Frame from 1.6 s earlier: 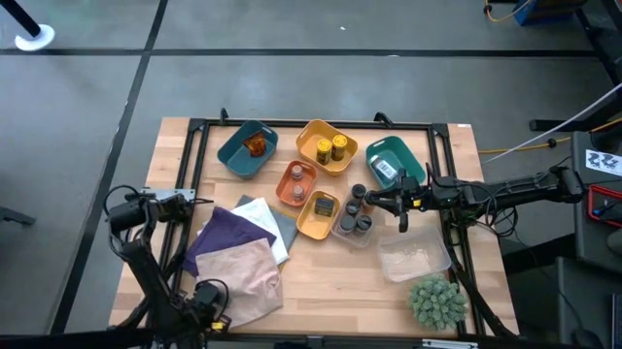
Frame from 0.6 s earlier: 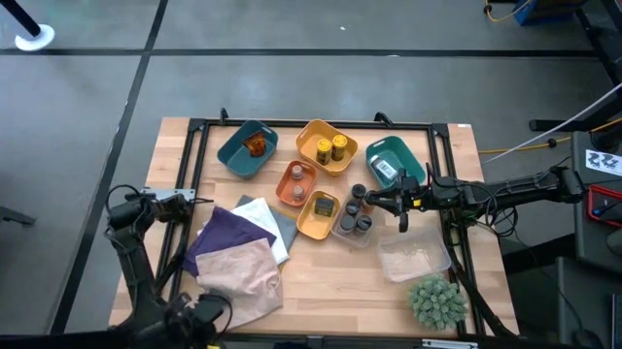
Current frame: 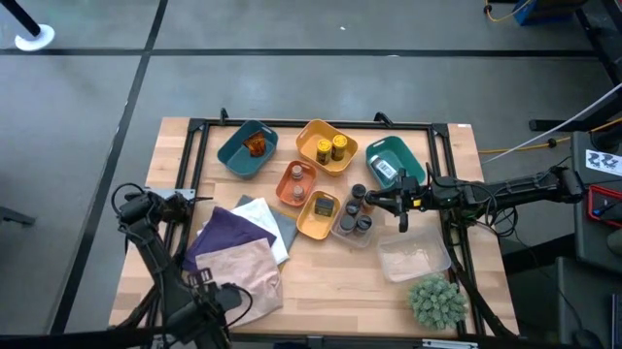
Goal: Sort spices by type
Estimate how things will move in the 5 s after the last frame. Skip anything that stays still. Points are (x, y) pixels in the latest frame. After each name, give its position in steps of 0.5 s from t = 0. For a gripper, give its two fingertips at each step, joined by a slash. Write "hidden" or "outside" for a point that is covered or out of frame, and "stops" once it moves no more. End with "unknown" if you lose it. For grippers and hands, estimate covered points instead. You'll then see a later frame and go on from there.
robot's left gripper: (214, 298)/(218, 312) (213, 298)/(211, 315) (214, 293)/(212, 310) (214, 289)/(212, 305) (216, 290)/(213, 306) (218, 291)/(215, 307) (221, 290)/(218, 306) (221, 290)/(218, 306) (222, 290)/(219, 306) (225, 289)/(222, 304) (223, 291)/(222, 300)

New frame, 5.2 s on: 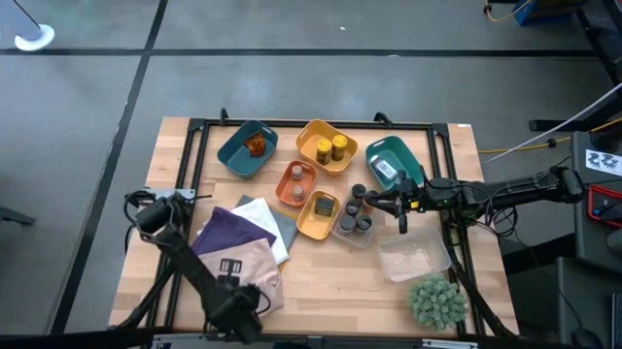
robot's left gripper: (227, 286)/(225, 295) (265, 257)/(262, 265) (306, 211)/(304, 219) (316, 214)/(313, 221) (318, 216)/(313, 228) (313, 206)/(308, 221) (260, 179)/(258, 196) (243, 173)/(242, 190) (240, 187)/(237, 203) (244, 195)/(241, 209) (250, 192)/(249, 207)
robot's right gripper: (371, 204)/(371, 197) (371, 204)/(371, 198) (371, 204)/(372, 198) (371, 204)/(372, 198) (371, 204)/(372, 198) (371, 204)/(372, 198) (372, 205)/(372, 199) (372, 196)/(373, 190) (385, 191)/(386, 184) (394, 190)/(395, 183) (388, 194)/(388, 188)

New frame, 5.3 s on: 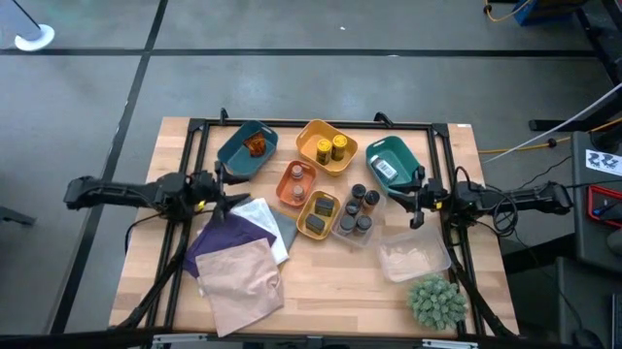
robot's left gripper: (250, 182)/(251, 195) (252, 189)/(250, 203) (242, 186)/(240, 201) (245, 189)/(243, 204) stops

